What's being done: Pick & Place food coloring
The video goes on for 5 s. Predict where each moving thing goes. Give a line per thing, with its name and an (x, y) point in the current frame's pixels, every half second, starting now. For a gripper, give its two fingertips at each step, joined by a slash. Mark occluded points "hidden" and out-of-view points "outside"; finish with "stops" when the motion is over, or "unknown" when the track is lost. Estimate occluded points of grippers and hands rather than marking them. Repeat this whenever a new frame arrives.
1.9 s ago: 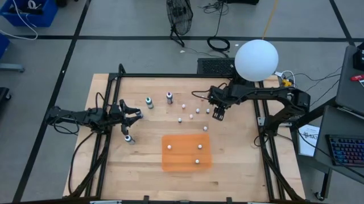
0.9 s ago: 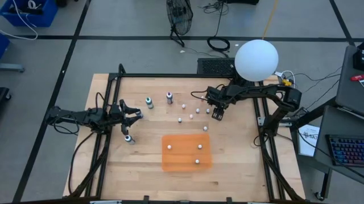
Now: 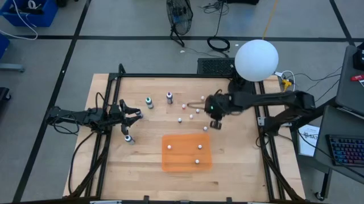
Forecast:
robot's right gripper: (210, 115)/(211, 113) (199, 140)/(199, 138) (195, 142)/(194, 140) (193, 145)/(192, 143) (193, 149)/(192, 147) (196, 151)/(195, 148) (193, 152)/(192, 146) (204, 115)/(205, 108) (209, 110)/(211, 102) (207, 117)/(209, 109) (204, 131)/(204, 122)

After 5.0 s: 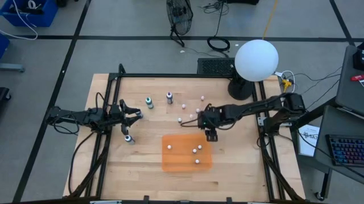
small dark food coloring bottle: (180, 120) (180, 120) (180, 120) (179, 120) (175, 119) (172, 117) stops
robot's right gripper: (204, 131)/(204, 122) (205, 132)/(204, 124) (205, 133)/(204, 126) (205, 128)/(205, 126) (204, 134)/(204, 134) (210, 121)/(210, 119) (209, 111)/(211, 103) (207, 114)/(208, 107) (207, 115)/(208, 108) (207, 111)/(208, 109) (206, 111)/(206, 109)

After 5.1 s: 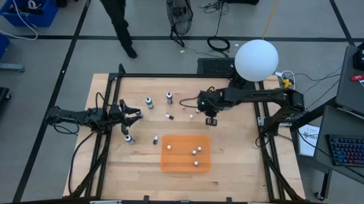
robot's right gripper: (206, 113)/(206, 111) (203, 149)/(203, 147) (202, 158)/(202, 157) (203, 161)/(202, 155) (203, 159)/(202, 152) (200, 116)/(200, 109) (202, 98)/(203, 90) (201, 103)/(202, 96) stops

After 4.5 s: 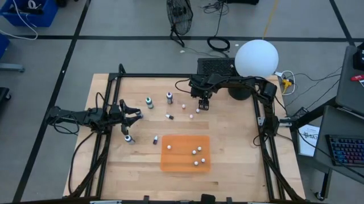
robot's right gripper: (202, 102)/(203, 95) (201, 102)/(202, 95) (201, 99)/(202, 98) (201, 100)/(201, 99) (197, 137)/(197, 135) (201, 145)/(200, 144) (203, 146)/(202, 144) (204, 149)/(203, 142) (198, 135)/(196, 129) (198, 113)/(199, 106) (196, 112)/(197, 105)

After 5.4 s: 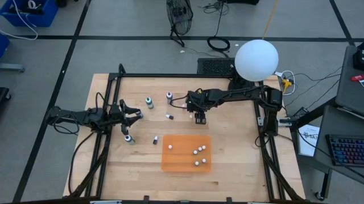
robot's right gripper: (196, 114)/(196, 107) (195, 113)/(196, 106) (196, 116)/(196, 109) (196, 115)/(196, 110) (196, 112)/(196, 111) (197, 130)/(197, 128) (199, 144)/(199, 142) (201, 144)/(201, 142) (201, 146)/(200, 141) (199, 142)/(198, 136) (190, 116)/(191, 108)

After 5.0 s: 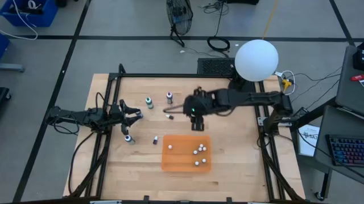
robot's right gripper: (190, 116)/(191, 108) (189, 112)/(190, 104) (191, 116)/(191, 109) (190, 120)/(191, 113) (190, 122)/(190, 115) (188, 119)/(188, 117) (187, 125)/(187, 123) (191, 148)/(190, 146) (194, 146)/(194, 144) (193, 150)/(191, 144) (189, 136)/(188, 130)

